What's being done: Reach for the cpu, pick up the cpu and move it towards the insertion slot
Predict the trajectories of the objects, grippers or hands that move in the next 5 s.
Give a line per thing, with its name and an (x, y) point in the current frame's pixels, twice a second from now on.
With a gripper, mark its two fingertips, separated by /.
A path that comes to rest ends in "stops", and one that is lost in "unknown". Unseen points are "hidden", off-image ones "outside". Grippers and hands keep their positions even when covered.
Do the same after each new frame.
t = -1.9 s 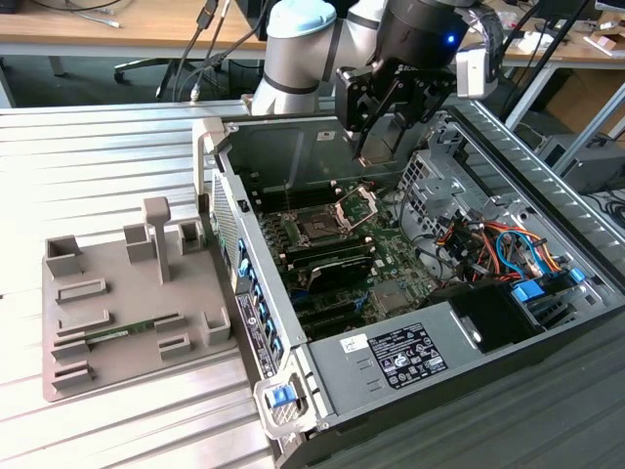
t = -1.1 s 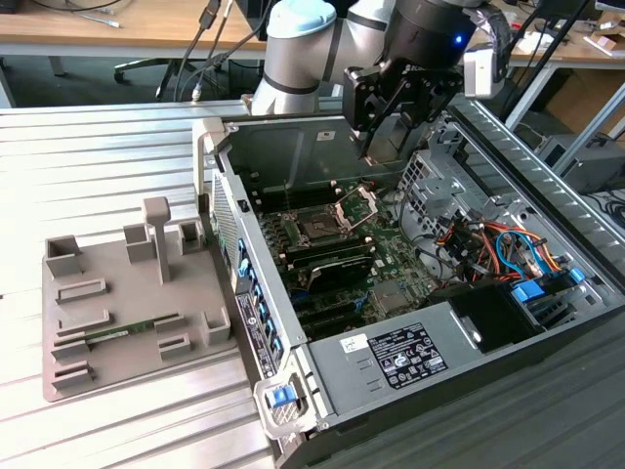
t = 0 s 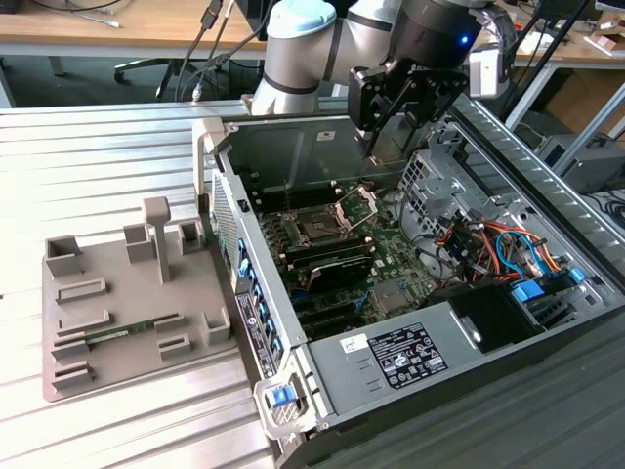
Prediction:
square silver CPU chip: (388, 151) (390, 152) (392, 152) (394, 152) (396, 152) (397, 153) (398, 153) stops
gripper: (396, 148)/(365, 152) (399, 147)/(368, 152) (401, 147)/(371, 152) (405, 147)/(374, 152) (405, 147)/(375, 152) (405, 148)/(375, 152) (406, 148)/(376, 152) (406, 148)/(377, 152) (407, 148)/(377, 152) stops

